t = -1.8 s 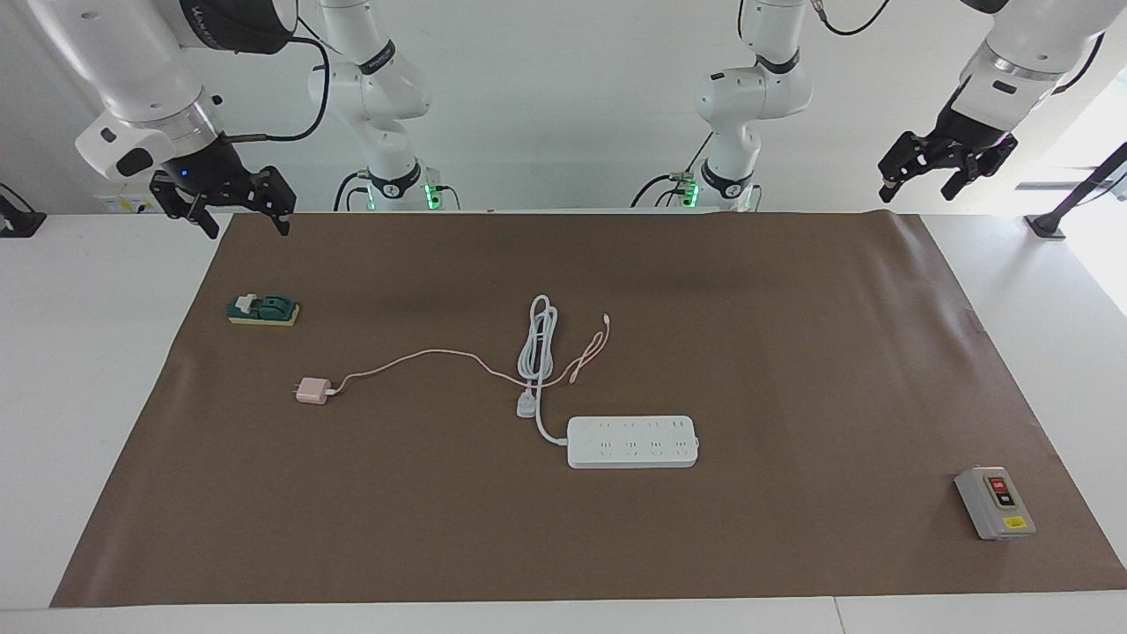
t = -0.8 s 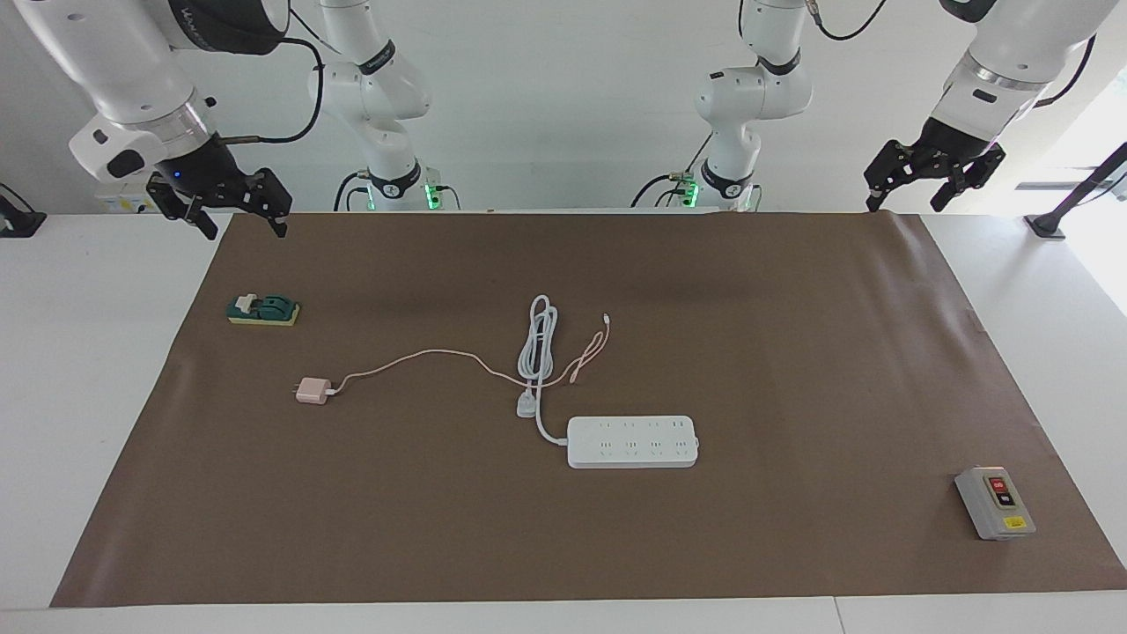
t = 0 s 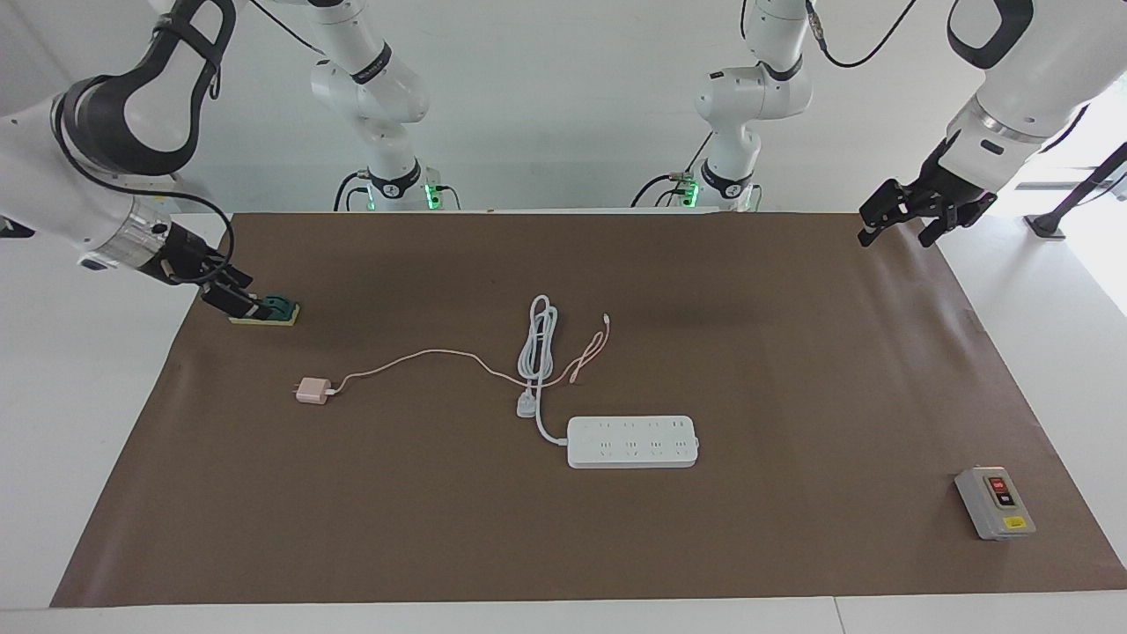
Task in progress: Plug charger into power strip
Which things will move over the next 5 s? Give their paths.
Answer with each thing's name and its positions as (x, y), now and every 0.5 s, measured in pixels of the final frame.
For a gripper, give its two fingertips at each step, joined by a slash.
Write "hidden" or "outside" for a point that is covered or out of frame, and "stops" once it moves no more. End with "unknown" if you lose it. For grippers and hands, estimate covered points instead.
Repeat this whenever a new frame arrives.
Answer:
pink charger: (313, 391) (313, 391) (313, 391) (313, 391) (313, 391) (313, 391) (317, 388) (329, 381) (404, 359) (504, 344) (595, 331)
robot's left gripper: (867, 239)/(923, 239) (831, 266)/(872, 275) (778, 275)/(795, 295) (751, 286)/(741, 316) (693, 308)/(680, 338) (677, 284)/(665, 316) (643, 298)/(631, 329) (645, 323)/(638, 351) stops
robot's right gripper: (250, 284)/(268, 314) (282, 308)/(279, 349) (299, 335)/(293, 378) (304, 350)/(297, 392) (307, 360)/(298, 402) (314, 365)/(306, 407) (320, 378)/(315, 400) (328, 377)/(326, 398) (403, 352)/(403, 376) (515, 339)/(515, 364) (591, 327)/(594, 350)

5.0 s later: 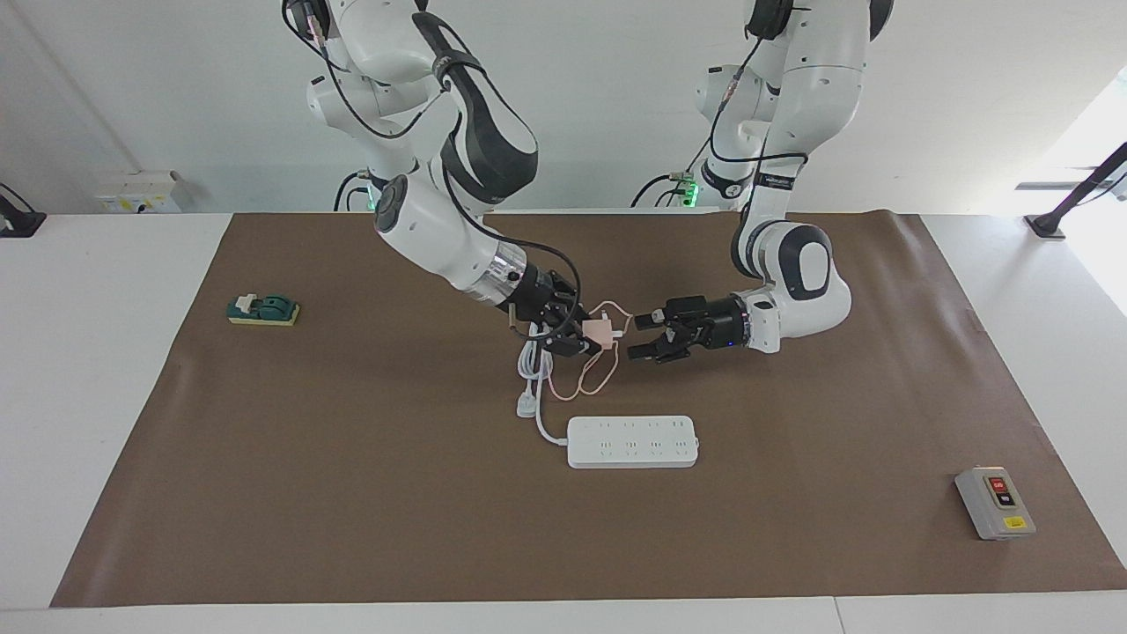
pink charger: (597, 331) (616, 334) (630, 336) (630, 336) (630, 336) (630, 336) (630, 336) (680, 358) (781, 332) (830, 297) (837, 275)
robot's left gripper: (640, 326)/(633, 354) (640, 325)/(632, 354) (636, 329)/(630, 353) (638, 329)/(631, 354) (650, 329)/(641, 355) (648, 331)/(640, 354) (640, 341)/(637, 351) (668, 357)/(668, 368) (791, 350)/(799, 357) (836, 289)/(849, 292) (854, 280)/(870, 281)
robot's right gripper: (593, 327)/(596, 350) (622, 332)/(627, 355) (624, 332)/(630, 354) (624, 332)/(629, 355) (624, 332)/(629, 355) (623, 333)/(629, 355) (624, 332)/(629, 355) (604, 328)/(611, 371) (515, 335)/(512, 381) (464, 347)/(461, 392) (402, 348)/(411, 386)

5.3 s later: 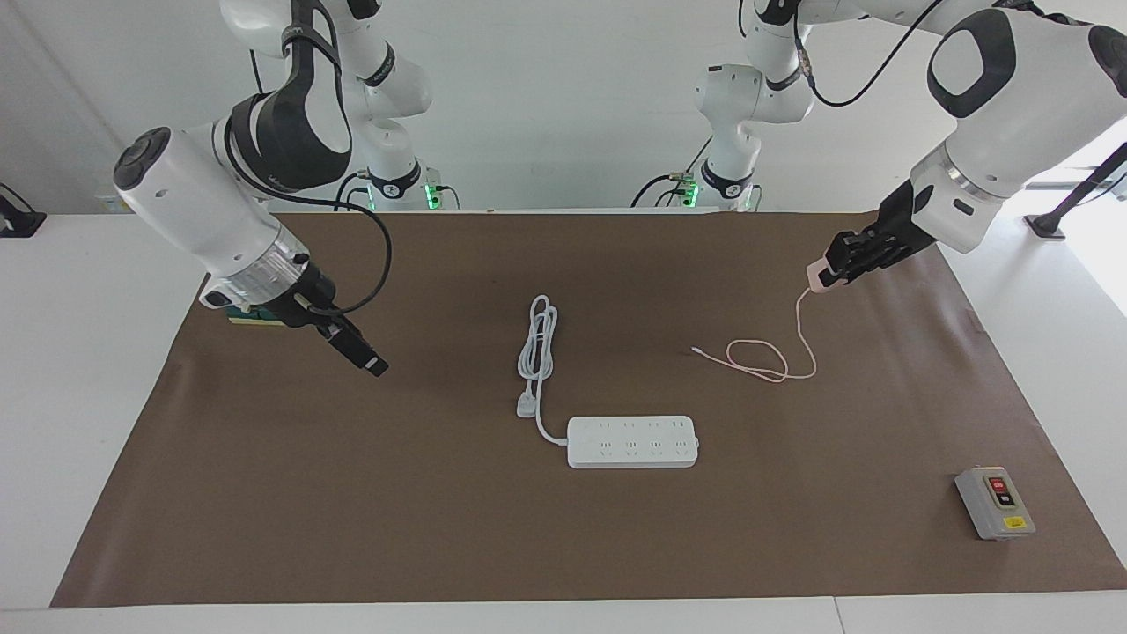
pink charger: (822, 273) (807, 295) (777, 337) (731, 384) (709, 409) (701, 412) (693, 414) (686, 415) stops
robot's left gripper: (828, 279)/(844, 278) (839, 293)/(852, 285) (791, 353)/(796, 338) (743, 390)/(741, 373) (712, 421)/(709, 403) (695, 421)/(692, 404) stops
robot's right gripper: (357, 341)/(382, 370) (277, 311)/(325, 322) (220, 237)/(280, 238) (230, 218)/(290, 217) (215, 217)/(278, 218) (199, 207)/(266, 208) stops

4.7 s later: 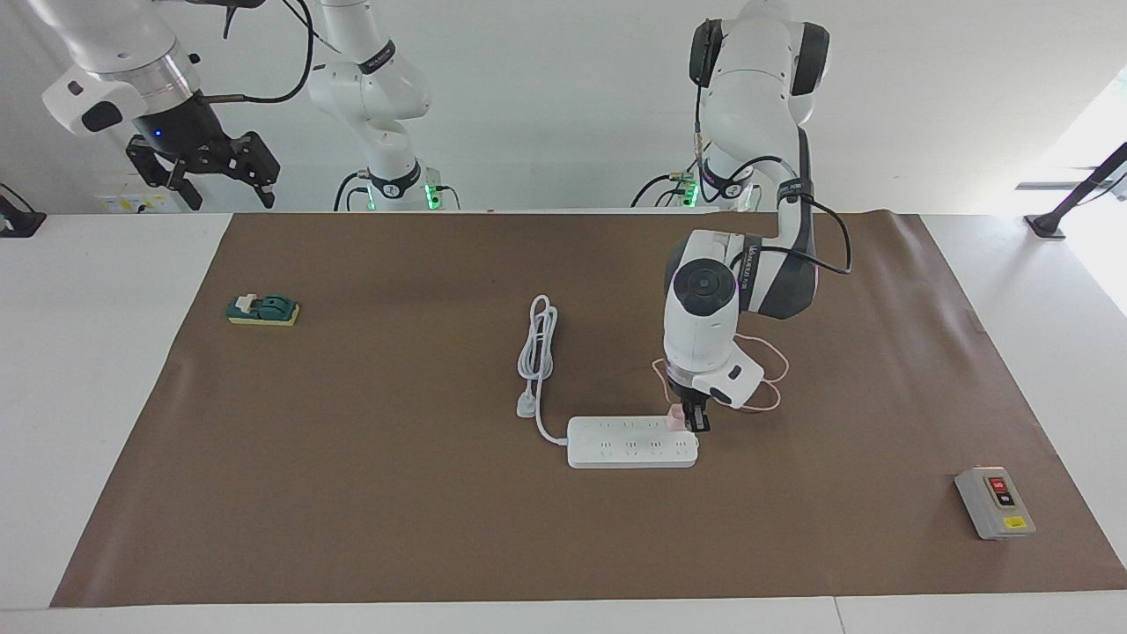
robot's left gripper: (692, 424)/(688, 407) (692, 424)/(688, 408) (692, 425)/(688, 409) (691, 426)/(688, 409) (694, 444)/(686, 403) (756, 412)/(751, 362) (868, 347)/(879, 301) (946, 282)/(983, 250) (960, 258)/(1009, 239) (920, 259)/(972, 245) (904, 247)/(957, 234)

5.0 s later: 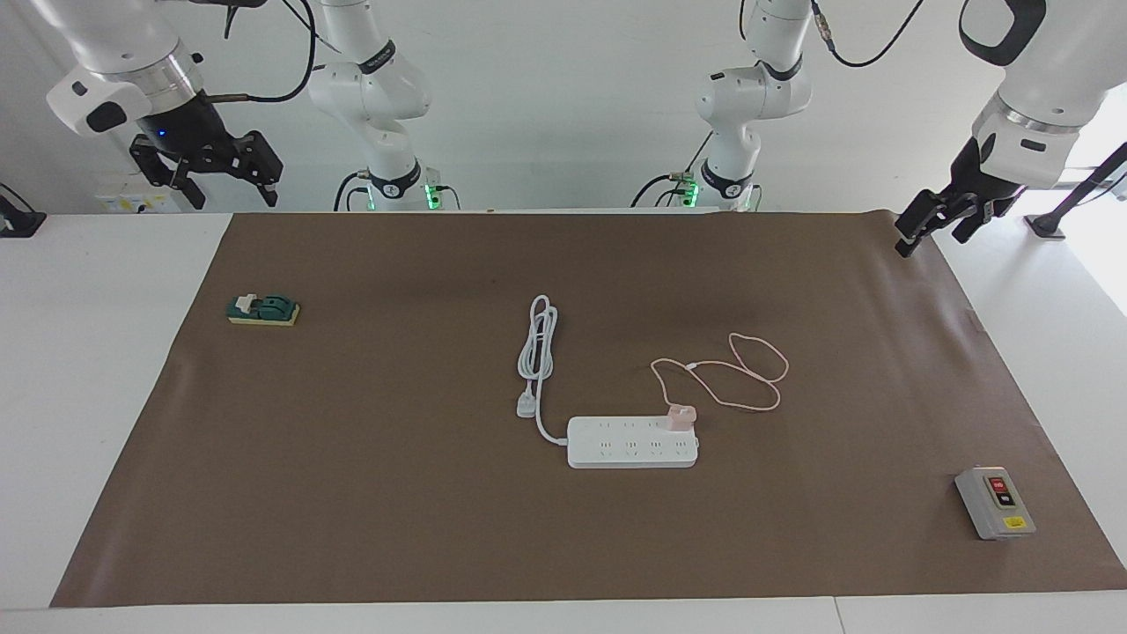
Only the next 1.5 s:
robot's left gripper: (907, 250)/(959, 236) (867, 220)/(924, 212) (849, 219)/(908, 215) (844, 219)/(904, 216)

